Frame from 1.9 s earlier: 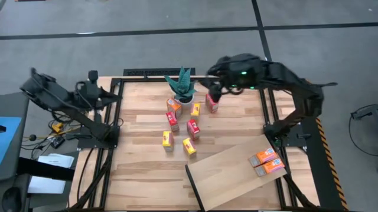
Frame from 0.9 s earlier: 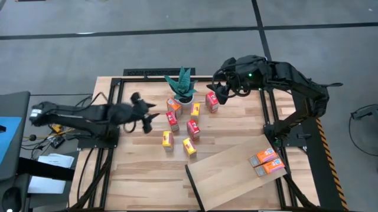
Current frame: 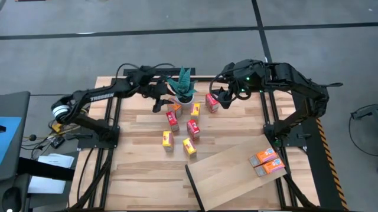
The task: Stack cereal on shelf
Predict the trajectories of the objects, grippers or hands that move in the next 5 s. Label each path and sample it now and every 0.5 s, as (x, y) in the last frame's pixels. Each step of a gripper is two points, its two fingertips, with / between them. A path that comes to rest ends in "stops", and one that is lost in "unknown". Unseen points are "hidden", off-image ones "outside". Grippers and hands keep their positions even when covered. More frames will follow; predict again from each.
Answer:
orange cereal box: (174, 108) (174, 108) (174, 108) (174, 108) (173, 106) (172, 100) (176, 103) (186, 116) (190, 121) (190, 123) (189, 126)
robot's left gripper: (175, 96)/(174, 103) (174, 98)/(170, 108) (175, 99)/(170, 109) (174, 101)/(170, 110) (172, 103)/(171, 107) (168, 94)/(168, 99) (168, 97)/(168, 101) (178, 113)/(178, 118) (188, 122)/(189, 126) stops
robot's right gripper: (210, 91)/(217, 81) (212, 93)/(219, 82) (212, 93)/(219, 82) (212, 93)/(219, 83) (212, 93)/(219, 83) (212, 95)/(218, 84) (205, 103)/(209, 91) (206, 114)/(207, 99) (193, 126)/(194, 107) (185, 131)/(186, 113) (186, 129)/(187, 116)

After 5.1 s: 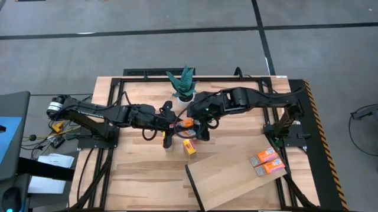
orange cereal box: (188, 127) (188, 126) (191, 125) (226, 118) (252, 120) (262, 126) (261, 132) (260, 137) (257, 140) stops
robot's left gripper: (188, 123)/(188, 128) (188, 122)/(188, 126) (187, 120)/(188, 129) (181, 113)/(180, 126) (183, 112)/(183, 124) (181, 105)/(184, 116) (182, 104)/(185, 115) (187, 108)/(191, 117) stops
robot's right gripper: (187, 129)/(187, 116) (187, 127)/(187, 117) (188, 126)/(188, 117) (222, 116)/(221, 107) (257, 114)/(256, 105) (265, 124)/(262, 117) (264, 129)/(260, 121) (262, 134)/(258, 126) (260, 138)/(256, 130) stops

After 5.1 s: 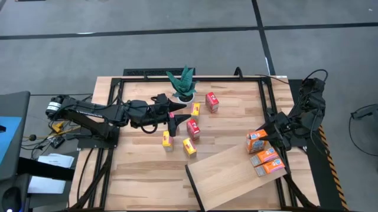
robot's left gripper: (187, 105)/(191, 115) (187, 105)/(191, 115) (187, 105)/(191, 115) (187, 106)/(191, 115) (187, 107)/(191, 116) (187, 107)/(191, 116) (187, 107)/(191, 116) (188, 108)/(191, 117) (188, 112)/(191, 121) (188, 113)/(191, 123) (188, 115)/(191, 125)
robot's right gripper: (259, 140)/(256, 132) (259, 140)/(256, 132) (259, 143)/(254, 132) (262, 142)/(257, 131) (262, 128)/(259, 119) (260, 122)/(260, 119) (259, 122)/(259, 121) (255, 119)/(255, 118) (249, 123)/(249, 122) (248, 129)/(248, 128) (250, 133)/(250, 133)

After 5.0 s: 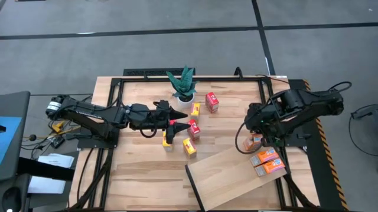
robot's right gripper: (250, 133)/(250, 133) (252, 136)/(252, 135) (248, 131)/(248, 130) (246, 131)/(246, 130) (247, 133)/(247, 132) (250, 139)/(250, 138) (251, 142)/(251, 141) (251, 140)/(250, 140) (248, 125)/(248, 125) (252, 119)/(251, 118) (256, 119)/(255, 117)

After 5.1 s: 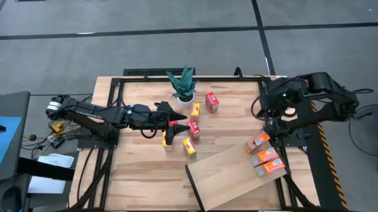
robot's right gripper: (256, 117)/(256, 116) (256, 116)/(256, 114) (259, 114)/(258, 113) (254, 114)/(254, 113) (251, 120)/(250, 119) (251, 126)/(250, 125) (254, 130)/(254, 130) (255, 132)/(255, 132) (256, 134)/(255, 134) (252, 134)/(252, 132) (251, 131)/(251, 130)

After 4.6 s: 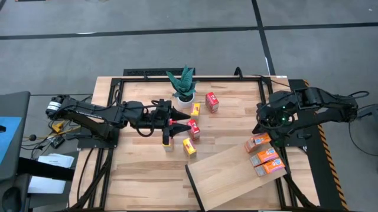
robot's left gripper: (191, 117)/(191, 127) (193, 115)/(192, 126) (193, 115)/(189, 126) (193, 118)/(190, 128) (194, 118)/(191, 128) (194, 116)/(193, 126) (194, 116)/(193, 126) (194, 116)/(193, 126) (194, 116)/(192, 126) (194, 112)/(193, 120) (194, 107)/(191, 114)
robot's right gripper: (252, 134)/(252, 132) (251, 130)/(251, 129) (250, 124)/(250, 123) (253, 131)/(252, 130) (254, 137)/(253, 136) (249, 131)/(249, 130) (247, 138)/(247, 138) (250, 141)/(250, 141) (251, 142)/(251, 142) (252, 131)/(251, 130) (267, 127)/(266, 125)

